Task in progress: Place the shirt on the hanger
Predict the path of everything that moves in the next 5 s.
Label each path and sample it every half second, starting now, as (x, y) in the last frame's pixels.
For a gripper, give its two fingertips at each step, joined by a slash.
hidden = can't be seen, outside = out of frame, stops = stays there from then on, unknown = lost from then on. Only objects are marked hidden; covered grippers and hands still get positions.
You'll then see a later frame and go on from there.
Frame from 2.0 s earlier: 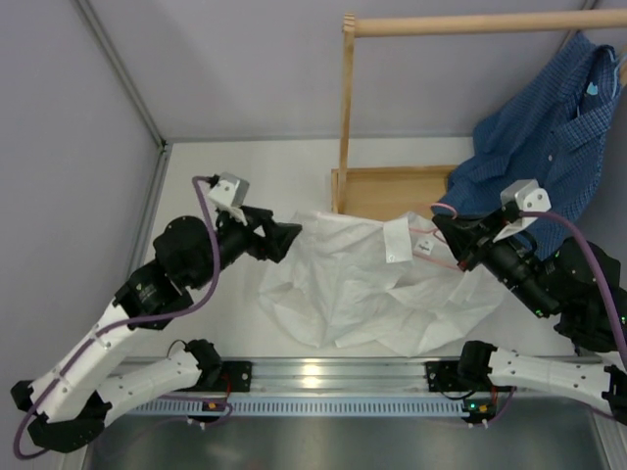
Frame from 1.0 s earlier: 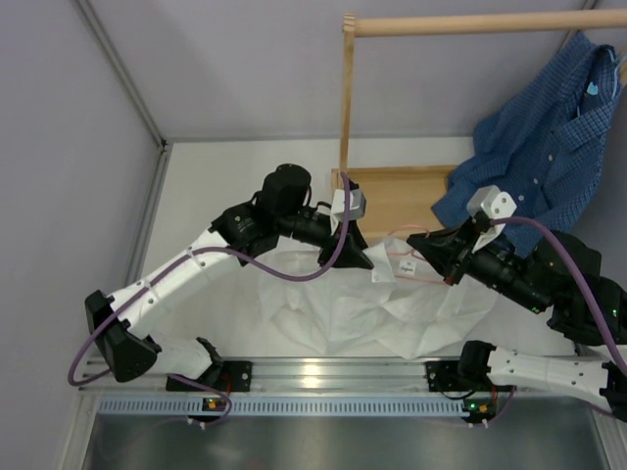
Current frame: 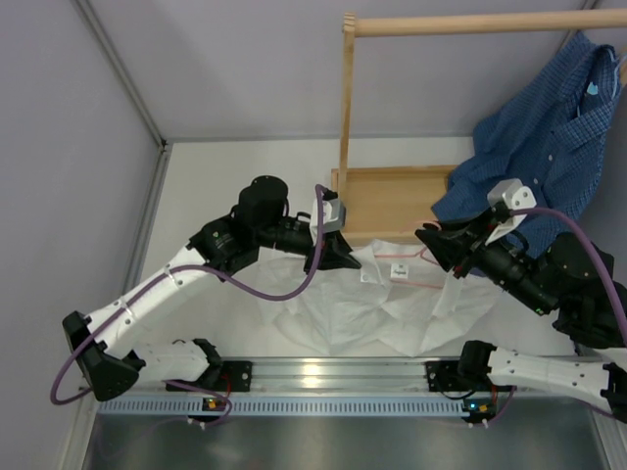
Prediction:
white shirt: (377, 299) (377, 306) (379, 311) (381, 310) (380, 309) (382, 312) (385, 313) (383, 314) (385, 315) (389, 309) (426, 242)
pink wire hanger: (409, 264) (403, 284) (403, 281) (403, 270) (404, 268) (403, 272) (404, 274) (403, 276) (404, 276) (418, 261) (501, 179)
robot's left gripper: (361, 264)/(361, 265) (349, 276)/(349, 276) (347, 272)/(346, 273) (348, 267)/(348, 268) (347, 263)/(347, 264) (347, 266)/(346, 267) (347, 269)/(346, 269) (346, 270)/(346, 270) (348, 270)/(348, 271) (350, 221)/(352, 253) (259, 150)/(295, 179)
robot's right gripper: (416, 229)/(422, 223) (464, 278)/(484, 242) (445, 323)/(452, 287) (435, 285)/(435, 283) (428, 301)/(435, 272) (457, 318)/(466, 271) (420, 296)/(427, 270) (433, 312)/(438, 277) (421, 296)/(421, 294) (434, 280)/(434, 278) (481, 223)/(482, 222)

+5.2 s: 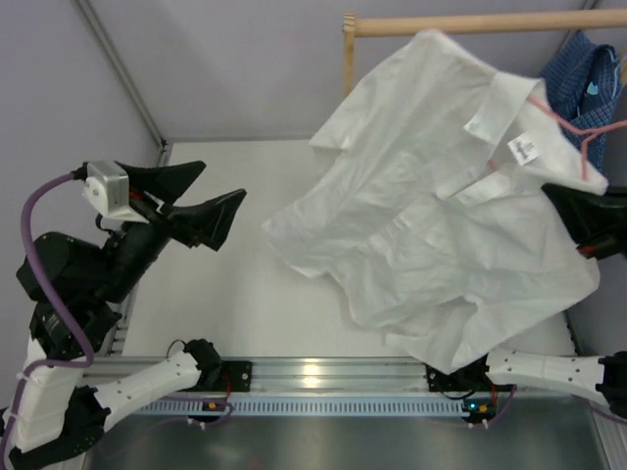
white shirt: (446, 206) (479, 190) (451, 211) (441, 202) (444, 193) (441, 198) stops
pink wire hanger: (545, 135) (557, 115) (474, 123) (456, 91) (463, 70) (457, 74) stops
robot's left gripper: (207, 161)/(245, 186) (226, 233)/(260, 253) (231, 244)/(266, 258) (203, 244)/(240, 244) (200, 244)/(238, 243) (192, 244)/(230, 240) (190, 244)/(228, 239) (178, 245)/(216, 238) (175, 248)/(214, 240) (185, 250)/(223, 245) (184, 250)/(222, 246)
robot's right gripper: (546, 181)/(548, 180) (539, 168)/(541, 167) (457, 170)/(459, 170) (463, 128)/(465, 128) (456, 107)/(458, 106) (456, 114)/(458, 114) (445, 125)/(493, 124) (478, 235)/(526, 233) (482, 260)/(529, 258) stops

